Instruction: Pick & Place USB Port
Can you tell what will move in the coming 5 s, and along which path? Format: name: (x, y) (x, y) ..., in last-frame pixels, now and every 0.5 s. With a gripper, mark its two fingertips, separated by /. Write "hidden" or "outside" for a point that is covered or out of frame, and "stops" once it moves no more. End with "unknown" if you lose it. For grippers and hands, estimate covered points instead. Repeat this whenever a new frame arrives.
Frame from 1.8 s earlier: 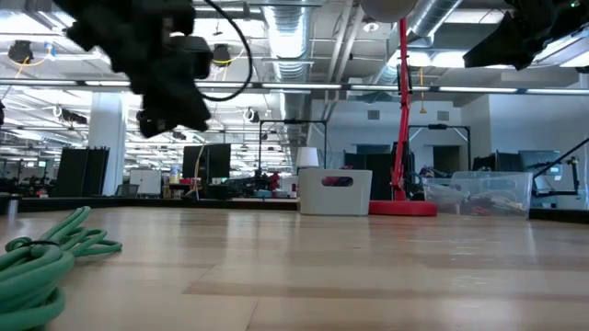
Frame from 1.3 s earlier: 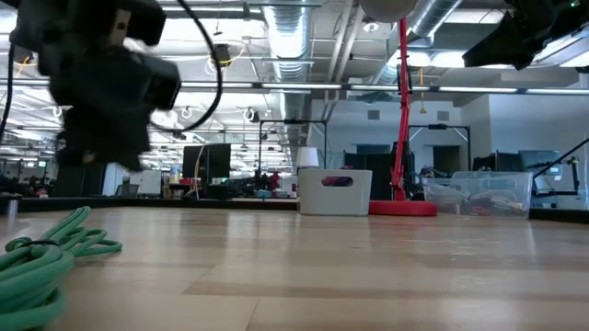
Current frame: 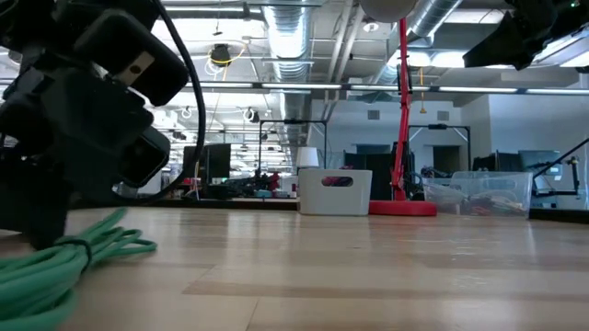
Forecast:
green coiled cable: (53, 268) (78, 268) (78, 269) (75, 273) (72, 275) stops
robot's left gripper: (53, 263)/(96, 224) (147, 254)/(181, 220) (161, 254)/(193, 222) (85, 261)/(124, 216) (123, 261)/(148, 235) (183, 251)/(184, 250) (192, 217)/(192, 217) (195, 148)/(195, 148) (153, 180)/(153, 180) (43, 155)/(58, 147) (108, 196)/(161, 168)

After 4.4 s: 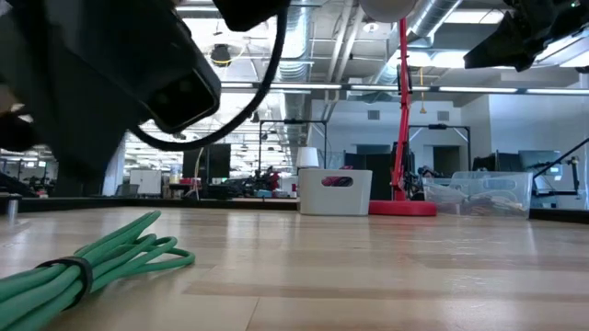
green coiled cable: (70, 276) (71, 278) (71, 282) (113, 267) (222, 221) (327, 107) (349, 78) (358, 63) (361, 59) (361, 64) (371, 55)
robot's left gripper: (98, 169)/(104, 166) (111, 190)/(158, 164) (83, 307)/(152, 283) (130, 309)/(133, 308) (259, 232)/(260, 231) (337, 67)/(338, 67) (350, 38)/(351, 38) (353, 24)/(353, 24) (353, 24)/(353, 24) (351, 31)/(352, 30) (345, 38)/(347, 35)
robot's right gripper: (464, 62)/(465, 66) (464, 62)/(465, 67) (465, 62)/(465, 67) (465, 62)/(465, 67) (465, 62)/(465, 67) (464, 62)/(463, 67) (423, 47)/(420, 52) (371, 54)/(369, 60) (350, 53)/(348, 62) (348, 62)/(347, 63) (361, 58)/(361, 58)

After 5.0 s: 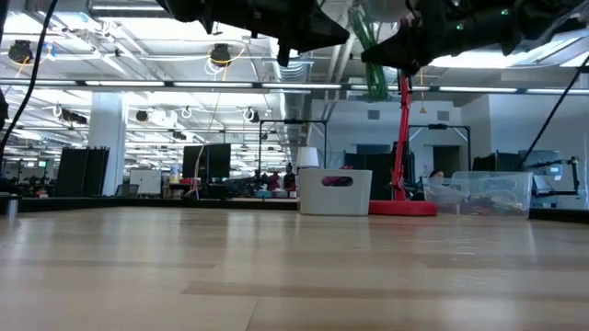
green coiled cable: (371, 55) (410, 87) (442, 108) (468, 128) (470, 146) (472, 163) (472, 177) (470, 189) (469, 193) stops
robot's left gripper: (345, 38)/(347, 35) (300, 38)/(302, 36) (252, 39)/(252, 38) (239, 44)/(240, 43) (238, 50)/(238, 49) (238, 49)/(239, 48) (238, 49)/(239, 48) (223, 39)/(223, 38) (181, 24)/(180, 23) (155, 39)/(154, 38) (154, 52)/(153, 51)
robot's right gripper: (361, 58)/(361, 58) (403, 91)/(404, 91) (446, 109)/(446, 109) (460, 133)/(461, 133) (467, 164)/(468, 164) (469, 170)/(470, 170) (462, 179)/(468, 176) (430, 134)/(434, 135) (446, 58)/(442, 64) (470, 49)/(463, 56) (475, 65)/(468, 72)

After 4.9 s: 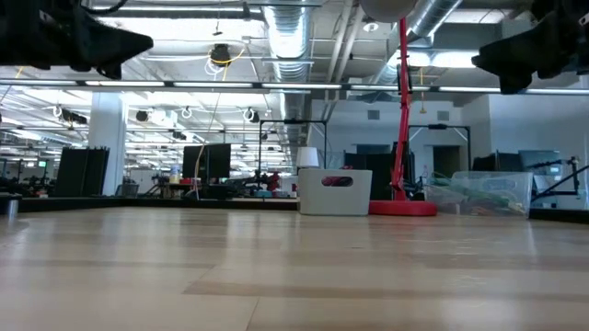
robot's left gripper: (154, 41)/(153, 40) (153, 66)/(152, 65) stops
robot's right gripper: (478, 57)/(470, 64) (474, 88)/(467, 93) (479, 93)/(470, 98) stops

